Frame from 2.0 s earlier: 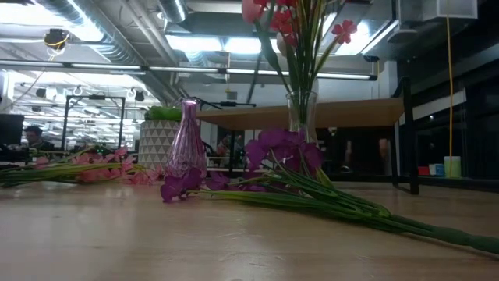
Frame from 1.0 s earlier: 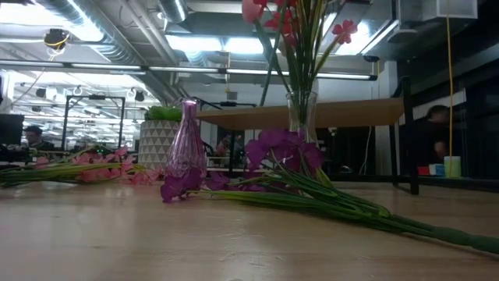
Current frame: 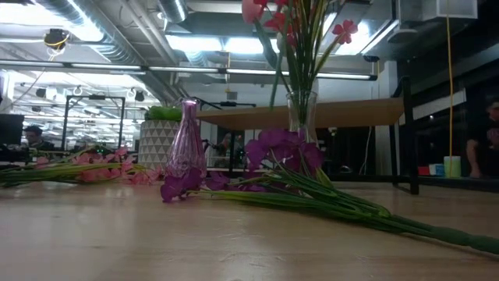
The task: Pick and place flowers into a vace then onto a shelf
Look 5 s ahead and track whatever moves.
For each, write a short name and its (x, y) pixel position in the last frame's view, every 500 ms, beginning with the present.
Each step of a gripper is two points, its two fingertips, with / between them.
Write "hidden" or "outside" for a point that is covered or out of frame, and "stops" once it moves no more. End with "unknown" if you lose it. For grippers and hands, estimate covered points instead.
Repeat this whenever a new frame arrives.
red flower bunch: (285, 20) (313, 18) (342, 17) (371, 16) (363, 16) (344, 17) (332, 22) (324, 31) (317, 47) (314, 54) (313, 58)
robot's left gripper: outside outside outside outside (213, 13)/(213, 13) (215, 17)/(215, 17) (215, 17)/(215, 17) (214, 18)/(214, 18) (213, 19)/(213, 19) stops
robot's right gripper: outside outside outside outside outside outside outside (331, 0)/(331, 0) (319, 23)/(319, 23) (320, 30)/(318, 33) (334, 44)/(324, 56)

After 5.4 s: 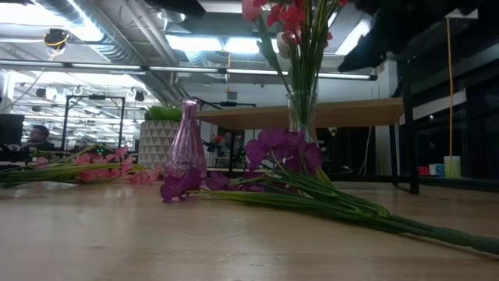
pink flower bunch: (74, 169) (74, 169) (74, 169) (74, 169) (74, 169) (74, 169) (74, 169) (74, 169) (74, 169) (77, 155) (80, 141)
robot's left gripper: (203, 15)/(203, 15) (169, 18)/(169, 18) (94, 66)/(94, 66) (43, 95)/(43, 94) (45, 97)/(49, 95) outside/(6, 129) (5, 132)/(11, 138) outside/(2, 174) outside (1, 191)/(1, 191) outside
robot's right gripper: (346, 58)/(340, 68) (357, 39)/(354, 44) (356, 32)/(355, 33) (358, 59)/(358, 59) (355, 67)/(354, 69) (368, 59)/(367, 61) (381, 54)/(379, 55) (388, 50)/(386, 51) stops

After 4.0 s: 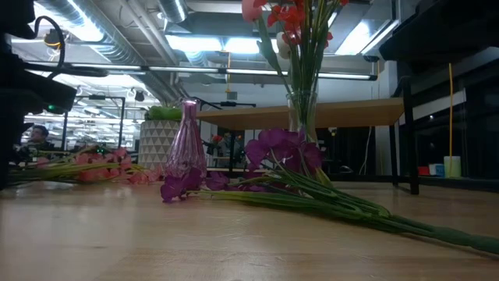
pink flower bunch: (74, 169) (77, 155) (80, 141) (88, 109) (99, 69) (103, 30) (90, 17) (131, 16) (164, 15) (187, 14) (194, 15)
robot's left gripper: outside (1, 191)/(1, 191) outside (33, 121)/(33, 121) (75, 85)/(75, 85) (104, 33)/(104, 33) outside outside outside outside outside
robot's right gripper: (387, 49)/(385, 51) (387, 48)/(385, 50) (387, 48)/(385, 50) (376, 53)/(375, 55) (371, 55)/(370, 57) (375, 56)/(373, 57) (370, 42)/(368, 44) (366, 28)/(364, 30) stops

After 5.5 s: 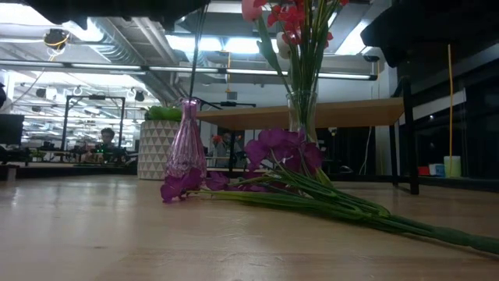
pink flower bunch: (200, 16) (203, 23) (186, 41) (192, 59) (197, 66) stops
robot's left gripper: outside (211, 20)/(211, 20) (191, 48)/(191, 48) (196, 67)/(196, 67) (197, 74)/(198, 72) (192, 77)/(193, 71) (171, 73)/(170, 70) (133, 69)/(132, 68) (109, 62)/(109, 62) (108, 87)/(108, 87) (110, 81)/(110, 81)
robot's right gripper: (368, 34)/(366, 36) (368, 35)/(366, 37) (367, 35)/(365, 37) (367, 35)/(365, 37) (367, 35)/(365, 37) (367, 35)/(365, 37) (344, 48)/(342, 50) (392, 60)/(391, 61) (398, 42)/(398, 43) (387, 103)/(387, 105) (372, 152)/(373, 161)

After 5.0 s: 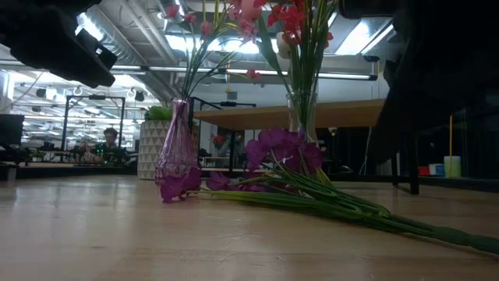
purple flower bunch: (312, 190) (312, 190) (312, 190) (299, 177) (288, 143) (301, 45) (361, 12) (335, 16) (304, 18) (274, 19) (263, 20)
robot's left gripper: (110, 81)/(110, 81) (110, 82)/(109, 82) (110, 83)/(109, 82) (110, 83)/(109, 82) (116, 75)/(116, 75) (120, 66)/(119, 66) (128, 41)/(127, 41) outside outside outside outside
robot's right gripper: (372, 152)/(373, 161) (367, 205)/(370, 197) (366, 246)/(371, 230) (369, 233)/(370, 232) (377, 176)/(377, 176) (356, 52)/(356, 53) outside outside outside outside outside

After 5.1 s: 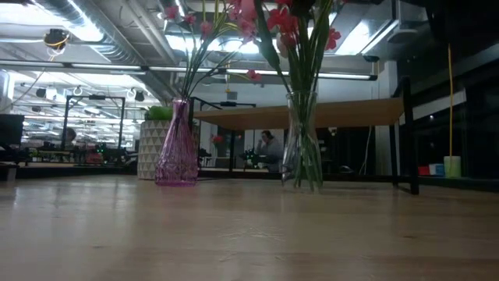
purple flower bunch: (262, 20) (263, 17) (260, 17) (258, 17) (255, 17) (233, 18) (181, 19) (161, 20) (169, 16) (174, 16) (177, 17)
robot's left gripper: outside outside outside outside outside outside outside outside (166, 7)/(166, 7) (180, 8)/(180, 7) (180, 18)/(180, 18)
robot's right gripper: outside outside outside outside outside outside outside outside (286, 30)/(286, 30) (288, 34)/(288, 34) (289, 36)/(289, 37)

